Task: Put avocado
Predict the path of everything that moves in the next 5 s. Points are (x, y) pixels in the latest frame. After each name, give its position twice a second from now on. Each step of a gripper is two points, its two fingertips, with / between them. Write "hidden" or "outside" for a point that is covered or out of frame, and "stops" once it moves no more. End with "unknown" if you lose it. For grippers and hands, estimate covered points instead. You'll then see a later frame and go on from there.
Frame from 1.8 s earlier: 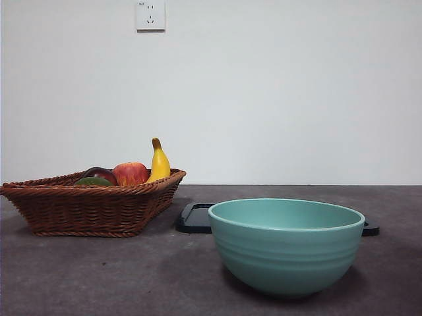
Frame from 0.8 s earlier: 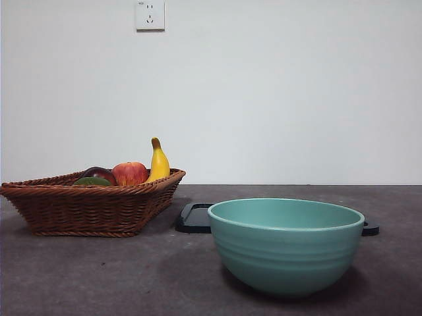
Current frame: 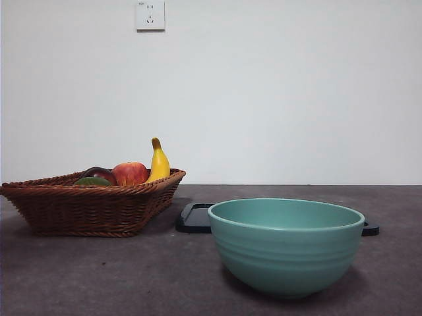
green avocado: (93, 193) (93, 193) (93, 193) (93, 193) (93, 193) (93, 193) (91, 193) (89, 193) (91, 172) (121, 95) (197, 100)
left gripper: outside outside outside outside (24, 88)/(77, 64) (57, 153)/(108, 149) (64, 180)/(110, 178) (70, 200)/(109, 200) (76, 178)/(110, 180) (108, 100)/(150, 103) (184, 109)/(234, 107)

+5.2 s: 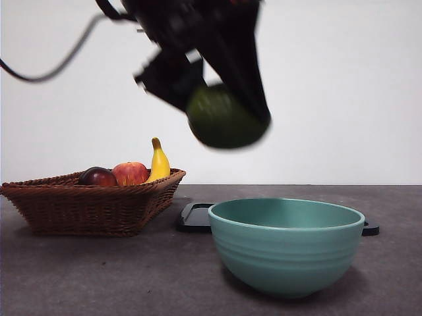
green avocado: (228, 117) (272, 199) (275, 222) (281, 235) (285, 238) (285, 238) (285, 238) (285, 238) (285, 238) (259, 192) (261, 158)
teal bowl: (286, 247) (286, 247) (285, 247) (285, 247) (285, 248) (285, 248) (285, 248) (285, 248) (285, 248) (257, 200) (259, 163)
left gripper: (215, 126)/(266, 123) (261, 203)/(309, 209) (263, 227)/(315, 233) (266, 223)/(324, 226) (225, 122)/(275, 104) (133, 44)/(171, 10) (46, 76)/(76, 13) stops
right gripper: outside outside outside outside outside outside (391, 30)/(421, 45) (319, 172)/(355, 184) (303, 225)/(315, 228) (287, 185)/(295, 187) (286, 153)/(292, 154)

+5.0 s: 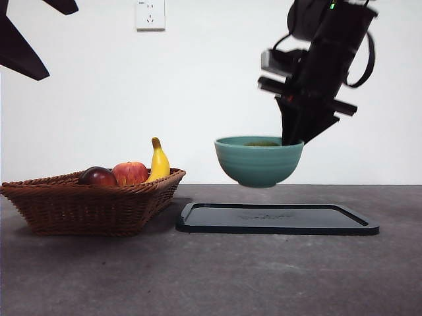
green avocado: (261, 157) (264, 194) stops
teal bowl: (259, 161) (264, 198) stops
left gripper: (45, 78)/(75, 12) (45, 78)/(74, 12) (44, 78)/(73, 12) (46, 77)/(74, 12) (46, 77)/(74, 12) (48, 72)/(72, 18) (56, 51)/(62, 45) (56, 51)/(62, 45) outside outside outside
right gripper: (286, 151)/(292, 153) (290, 189)/(296, 190) (292, 159)/(309, 160) outside outside (384, 28)/(404, 53) (391, 38)/(399, 45) stops

